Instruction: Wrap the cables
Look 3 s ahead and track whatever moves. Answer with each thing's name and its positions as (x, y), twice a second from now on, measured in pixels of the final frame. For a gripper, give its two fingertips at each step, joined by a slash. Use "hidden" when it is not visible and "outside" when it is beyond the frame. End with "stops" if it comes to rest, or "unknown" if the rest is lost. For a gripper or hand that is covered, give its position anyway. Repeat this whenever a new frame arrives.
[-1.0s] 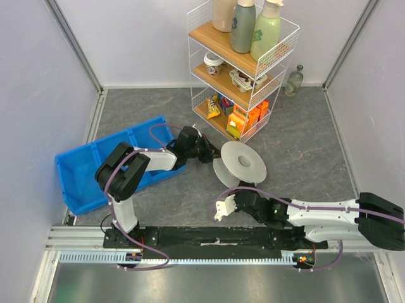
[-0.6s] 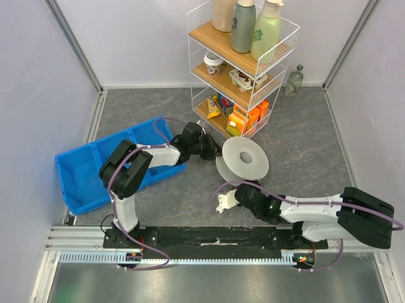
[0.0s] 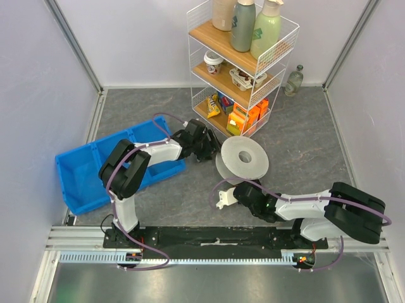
white perforated spool: (242, 161) (235, 161) (227, 161) stops
robot's left gripper: (212, 158)/(224, 151) (201, 156)/(216, 148) (201, 153)/(217, 145) (200, 146)/(217, 139) (202, 136)/(220, 134) (175, 113)/(190, 114) (159, 124)/(177, 129)
robot's right gripper: (250, 177)/(250, 177) (251, 180)/(250, 174) (244, 191)/(241, 179) (241, 198)/(237, 183) (238, 198)/(237, 178) (244, 143)/(264, 124) (279, 130)/(302, 126)

